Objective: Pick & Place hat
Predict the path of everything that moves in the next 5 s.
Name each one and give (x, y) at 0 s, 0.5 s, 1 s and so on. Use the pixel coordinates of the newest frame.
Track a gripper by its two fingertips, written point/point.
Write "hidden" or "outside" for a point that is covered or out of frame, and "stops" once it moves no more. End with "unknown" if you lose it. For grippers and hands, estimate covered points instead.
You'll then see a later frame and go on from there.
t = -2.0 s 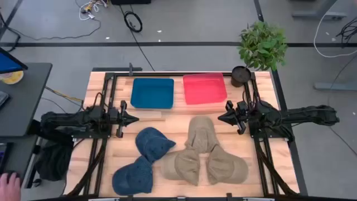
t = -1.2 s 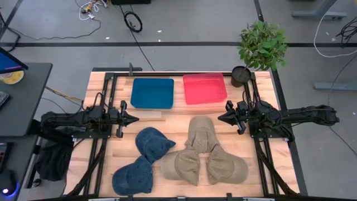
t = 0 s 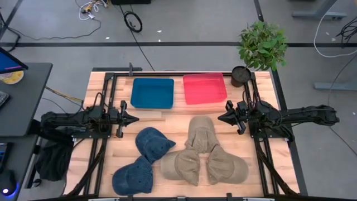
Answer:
robot's right gripper: (219, 118)/(218, 118) (235, 89)/(234, 88) (262, 73)/(262, 73) (264, 64)/(263, 64) (268, 55)/(268, 55) (250, 59)/(250, 58) (232, 84)/(232, 84) (232, 92)/(232, 92) (232, 116)/(232, 115) (232, 133)/(232, 133) (226, 142)/(226, 141)

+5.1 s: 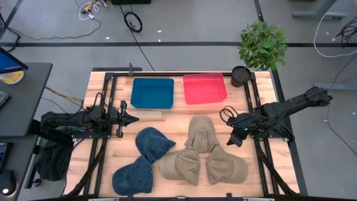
tan baseball cap: (226, 167) (226, 167) (226, 167) (226, 167) (225, 169) (220, 164) (206, 145) (198, 105) (202, 87) (211, 82) (204, 80)
robot's right gripper: (228, 144)/(228, 144) (226, 146)/(227, 142) (223, 154)/(226, 147) (224, 157)/(225, 151) (222, 157)/(222, 156) (220, 160)/(220, 160) (209, 137)/(209, 137) (205, 97)/(205, 97) (210, 81)/(210, 81) (218, 79)/(218, 79) (212, 78)/(212, 78)

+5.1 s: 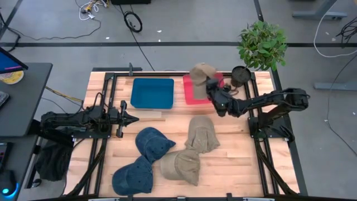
tan baseball cap: (202, 80) (199, 80) (196, 83) (194, 87) (197, 89) (195, 91) (194, 92) (193, 93) (193, 93) (193, 94) (193, 96)
pink plastic bin: (205, 88) (205, 88) (203, 90) (200, 92) (200, 93) (200, 94) stops
robot's right gripper: (207, 77)/(207, 77) (203, 75)/(203, 75) (201, 78)/(201, 78) (203, 86)/(203, 86) (207, 87)/(207, 87) (204, 89)/(204, 89) (201, 94)/(203, 93) (202, 79)/(205, 77) (197, 74)/(197, 74) (192, 87)/(192, 87) (192, 93)/(192, 93)

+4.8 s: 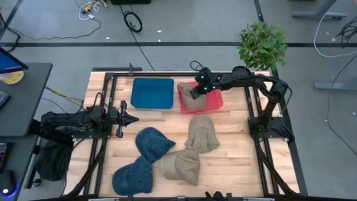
tan baseball cap: (202, 135) (202, 135) (202, 135) (202, 135) (202, 135) (202, 135) (200, 136) (197, 136) (195, 132) (196, 109) (199, 95)
robot's right gripper: (193, 92)/(193, 92) (191, 93)/(191, 93) (190, 88)/(192, 87) (194, 97)/(197, 94) (209, 114)/(212, 109) (211, 125)/(212, 119) (213, 139)/(214, 132) (210, 139)/(210, 138) (205, 136)/(205, 136) (203, 113)/(203, 113) (212, 92)/(212, 92)

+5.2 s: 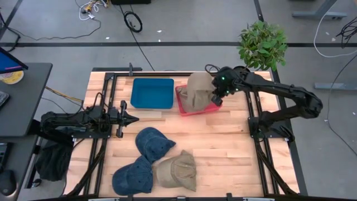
robot's right gripper: (213, 93)/(213, 93) (213, 96)/(213, 96) (215, 98)/(215, 98) (214, 97)/(216, 94) (203, 88)/(204, 88) (203, 96)/(203, 96) (203, 90)/(203, 90) (204, 104)/(204, 104) (204, 107)/(204, 107) (201, 103)/(201, 103) (194, 117)/(194, 117)

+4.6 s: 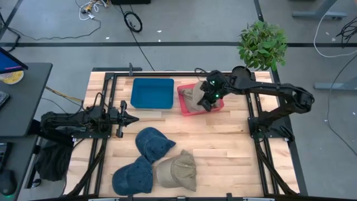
tan baseball cap: (178, 171) (178, 171) (178, 171) (178, 171) (178, 171) (175, 173) (173, 176) (180, 151) (186, 126) (191, 105) (194, 96)
robot's right gripper: (198, 104)/(198, 104) (194, 121)/(194, 121) (195, 134)/(195, 134) (194, 156)/(195, 156) (192, 166)/(198, 163) (183, 174)/(190, 170) (185, 176)/(185, 176) (190, 163)/(190, 163) (189, 127)/(189, 127) (191, 97)/(191, 97) (193, 87)/(193, 87)

